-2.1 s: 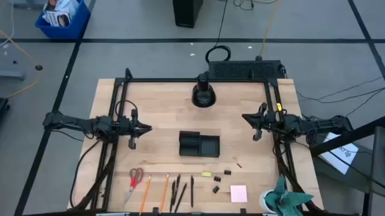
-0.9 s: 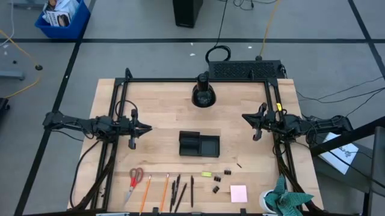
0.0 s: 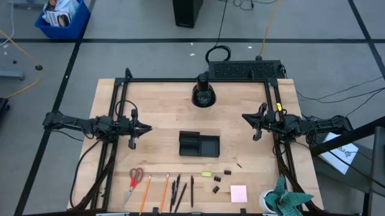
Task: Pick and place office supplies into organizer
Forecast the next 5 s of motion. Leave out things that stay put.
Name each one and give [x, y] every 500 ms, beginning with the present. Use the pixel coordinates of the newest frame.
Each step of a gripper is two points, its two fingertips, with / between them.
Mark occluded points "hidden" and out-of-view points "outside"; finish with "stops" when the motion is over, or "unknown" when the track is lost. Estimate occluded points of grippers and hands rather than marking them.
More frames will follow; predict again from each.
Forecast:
robot's right gripper: [242, 116]/[242, 115] [242, 116]/[242, 115] [242, 116]/[242, 116] [242, 116]/[242, 115] [242, 116]/[242, 115] [242, 116]/[242, 116] [242, 116]/[242, 115] [242, 116]/[242, 116] [242, 116]/[242, 115] [242, 117]/[242, 117] [235, 134]/[235, 130]

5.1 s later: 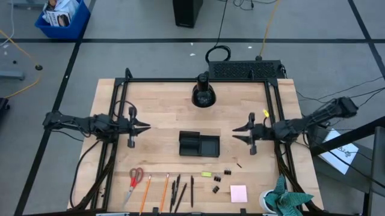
black binder clip: [227, 172] [227, 172] [227, 172] [227, 172] [227, 172] [227, 172] [227, 172] [226, 172] [225, 171] [202, 160] [192, 150]
robot's right gripper: [233, 135]/[233, 131] [225, 155]/[225, 148] [230, 171]/[230, 164] [228, 170]/[228, 164] [227, 174]/[227, 167] [228, 172]/[228, 167] [226, 173]/[226, 169] [226, 172]/[226, 170] [224, 172]/[224, 172] [205, 161]/[205, 161] [192, 152]/[192, 152]

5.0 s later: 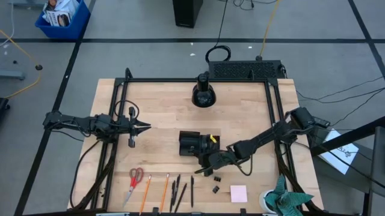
robot's right gripper: [192, 152]/[192, 152] [192, 150]/[192, 150] [192, 149]/[192, 149] [192, 150]/[192, 149] [192, 150]/[192, 148] [192, 151]/[192, 147] [211, 176]/[210, 171] [217, 177]/[217, 172] stops

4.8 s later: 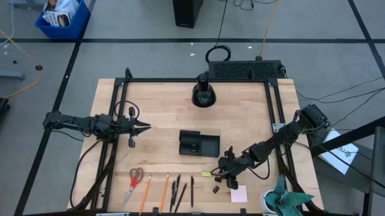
black binder clip: [218, 179] [218, 179] [217, 180] [217, 181] [216, 181] [214, 180] [204, 170] [195, 158] [190, 148] [190, 146] [187, 146]
robot's right gripper: [219, 178]/[219, 174] [220, 180]/[220, 176] [219, 178]/[219, 176] [218, 178]/[218, 178] [218, 181]/[217, 179] [216, 181]/[216, 181] [206, 173]/[206, 173] [194, 156]/[194, 156] [191, 150]/[191, 150] [191, 147]/[191, 147] [191, 148]/[191, 146]

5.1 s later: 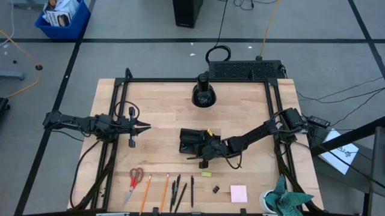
black binder clip: [216, 190] [216, 190] [216, 190] [216, 190] [216, 190] [216, 190] [216, 190] [214, 189] [208, 182] [192, 168] [186, 151]
robot's right gripper: [191, 149]/[191, 145] [203, 174]/[202, 170] [213, 193]/[211, 189] [215, 189]/[213, 185] [216, 189]/[214, 185] [215, 191]/[213, 187] [215, 190]/[213, 187] [214, 189]/[214, 189] [209, 183]/[209, 183] [191, 164]/[191, 164] [185, 147]/[185, 147]

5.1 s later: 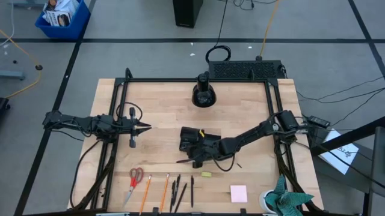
robot's left gripper: [152, 126]/[152, 128] [152, 126]/[152, 128] [152, 126]/[152, 128] [152, 125]/[152, 127] [158, 126]/[158, 126] [167, 119]/[167, 119] [180, 122]/[180, 122] [185, 128]/[185, 128] [184, 127]/[184, 127] [179, 127]/[179, 128] [167, 138]/[167, 138]
robot's right gripper: [186, 145]/[186, 145] [190, 147]/[190, 147] [190, 151]/[190, 148] [190, 150]/[190, 148] [199, 161]/[199, 161] [209, 164]/[209, 164] [212, 161]/[212, 161] [216, 157]/[216, 157] [215, 157]/[215, 157] [211, 159]/[211, 159] [211, 165]/[211, 165]

